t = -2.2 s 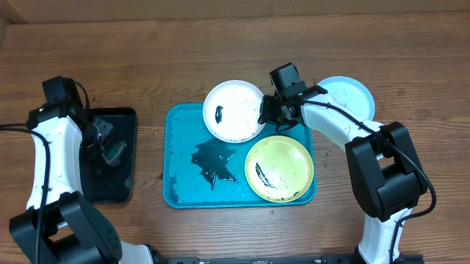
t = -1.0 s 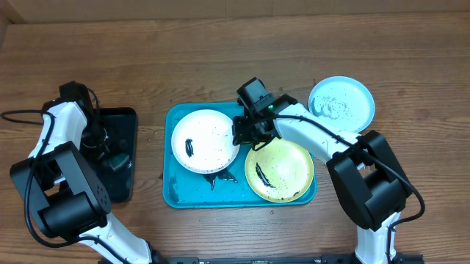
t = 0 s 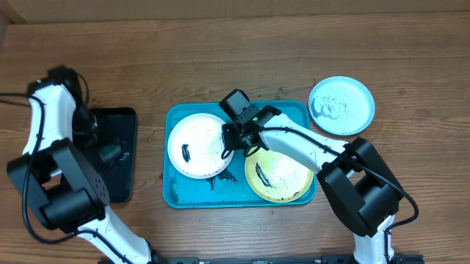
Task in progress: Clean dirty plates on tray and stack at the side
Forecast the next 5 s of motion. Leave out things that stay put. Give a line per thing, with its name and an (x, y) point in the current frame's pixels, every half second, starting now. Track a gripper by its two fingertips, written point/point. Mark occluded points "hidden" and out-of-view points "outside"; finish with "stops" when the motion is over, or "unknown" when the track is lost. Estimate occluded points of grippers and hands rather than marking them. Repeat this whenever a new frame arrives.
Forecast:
white plate: (201, 146) (203, 143) (202, 143) (201, 143) (201, 142) (200, 143) (199, 143) (199, 142) (199, 142) (200, 143) (204, 135)
dark green sponge: (110, 152) (116, 138) (139, 120) (188, 127) (203, 142) (203, 148) (197, 146) (184, 129) (194, 139) (174, 142) (155, 122)
robot's left gripper: (102, 144)/(102, 144) (102, 125)/(102, 125) (133, 114)/(133, 114) (192, 119)/(192, 119) (204, 137)/(204, 137) (205, 142)/(205, 142) (173, 149)/(173, 149) (185, 123)/(185, 123) (203, 135)/(203, 135) (169, 139)/(169, 139) (144, 111)/(144, 111)
robot's right gripper: (234, 140)/(234, 140) (237, 133)/(237, 133) (235, 139)/(235, 139) (235, 138)/(235, 138) (235, 138)/(235, 138) (235, 138)/(235, 138) (232, 139)/(233, 139) (233, 139)/(233, 139) (233, 139)/(233, 139) (233, 139)/(233, 139) (236, 129)/(236, 129)

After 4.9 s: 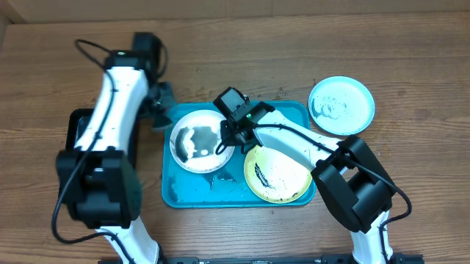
white plate: (203, 142) (207, 106) (205, 97) (209, 93) (209, 93) (216, 103) (277, 97) (350, 83) (344, 99) (340, 104) (340, 104)
dark green sponge: (162, 120) (126, 134) (115, 142) (114, 149) (113, 153) stops
robot's left gripper: (157, 113)/(157, 113) (101, 125)/(101, 125) (107, 135)/(108, 135) (101, 146)/(117, 129) (96, 147)/(118, 123) stops
robot's right gripper: (235, 135)/(235, 135) (241, 93)/(241, 93) (219, 86)/(219, 86) (218, 87)/(218, 87) (237, 73)/(237, 73) (256, 93)/(256, 93) (318, 75)/(318, 75) (388, 101)/(388, 101) (364, 110)/(374, 117) (296, 137)/(316, 139) (289, 147)/(313, 143)

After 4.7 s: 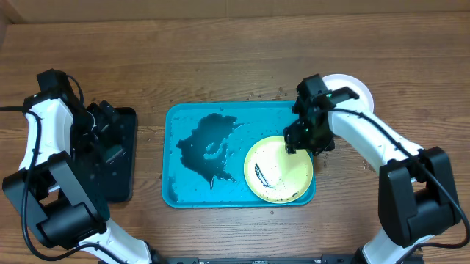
yellow plate: (279, 169) (279, 169) (277, 169) (273, 170) (264, 167) (250, 159) (239, 150) (238, 149) (241, 153) (240, 158) (238, 161)
robot's left gripper: (95, 148)/(119, 122) (94, 147)/(119, 122) (94, 147)/(119, 122) (95, 147)/(119, 122) (95, 147)/(119, 122) (96, 147)/(119, 122) (93, 148)/(117, 123) (103, 149)/(117, 135) (98, 152)/(117, 134) (101, 153)/(117, 136) (99, 152)/(114, 138)
robot's right gripper: (288, 151)/(312, 148) (290, 150)/(312, 145) (289, 156)/(306, 153) (290, 167)/(303, 165) (288, 172)/(299, 172) (279, 153)/(279, 153) (267, 148)/(267, 148) (272, 155)/(272, 155) (272, 156)/(272, 156) (272, 162)/(272, 162) (270, 163)/(271, 163)

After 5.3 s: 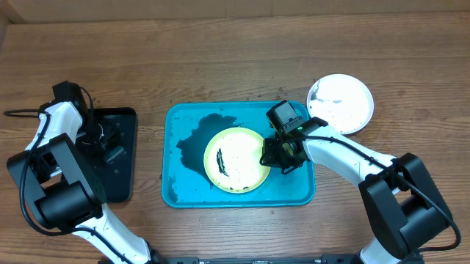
yellow plate: (237, 160) (233, 152) (235, 154) (237, 158) (233, 148) (229, 144) (224, 144) stops
dark green sponge: (113, 153) (103, 137) (98, 129) (105, 127) (111, 122) (144, 122) (194, 125) (222, 137) (224, 142) (224, 149) (222, 154)
robot's left gripper: (105, 153)/(115, 144) (106, 147)/(106, 147) (93, 119)/(93, 119) (102, 123)/(102, 122) (108, 114)/(108, 114) (149, 117)/(150, 117) (214, 112)/(215, 112) (226, 133)/(226, 133) (229, 139)/(229, 139) (228, 141)/(228, 141) (223, 147)/(223, 147)
robot's right gripper: (270, 162)/(270, 162) (267, 157)/(267, 157) (264, 152)/(264, 152) (267, 144)/(267, 144) (265, 147)/(265, 147) (260, 142)/(260, 142) (255, 144)/(255, 144) stops

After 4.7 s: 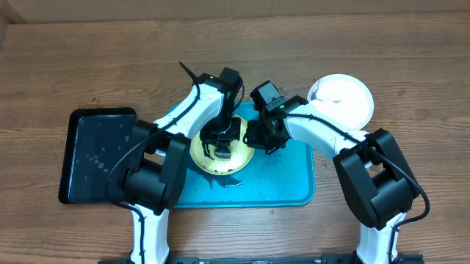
yellow plate: (222, 144) (222, 144) (221, 143) (220, 143) (219, 143) (218, 143) (217, 144) (220, 141) (227, 136) (232, 134) (238, 128)
dark green sponge: (222, 152) (221, 155) (213, 154) (205, 154) (199, 153) (197, 150) (196, 148) (178, 145) (135, 142) (114, 151) (111, 158)
robot's left gripper: (224, 146)/(225, 146) (215, 147)/(231, 147) (216, 147)/(228, 147) (220, 148)/(220, 148) (186, 147)/(186, 147) (212, 128)/(212, 128) (211, 138)/(211, 138) (174, 128)/(174, 128) (136, 122)/(136, 122) (109, 149)/(109, 148) (87, 166)/(110, 140)
robot's right gripper: (255, 145)/(255, 145) (255, 145)/(255, 145) (255, 145)/(255, 145) (255, 145)/(255, 145) (251, 145)/(251, 145) (252, 145)/(252, 145) (252, 145)/(252, 145) (251, 145)/(251, 145) (260, 140)/(260, 140) (260, 126)/(260, 126) (271, 111)/(271, 111)

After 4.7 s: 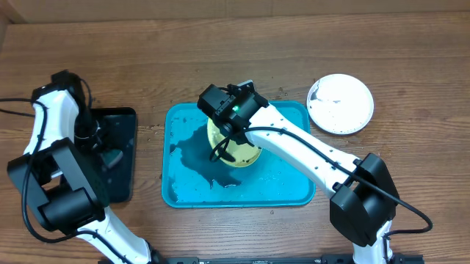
yellow plate: (234, 135) (241, 123) (247, 112) (246, 109) (238, 114) (253, 109) (310, 97) (354, 91) (346, 99) (340, 103) (340, 103)
robot's left gripper: (99, 155)/(106, 146) (87, 165)/(110, 138) (90, 163)/(112, 136) stops
robot's right gripper: (265, 122)/(265, 122) (275, 106)/(275, 106) (267, 97)/(267, 97) (259, 96)/(259, 96) (255, 100)/(255, 100) (278, 104)/(278, 104) (367, 88)/(367, 88) (386, 108)/(386, 108) (360, 113)/(375, 122) (361, 114)/(386, 129) (327, 138)/(368, 148)

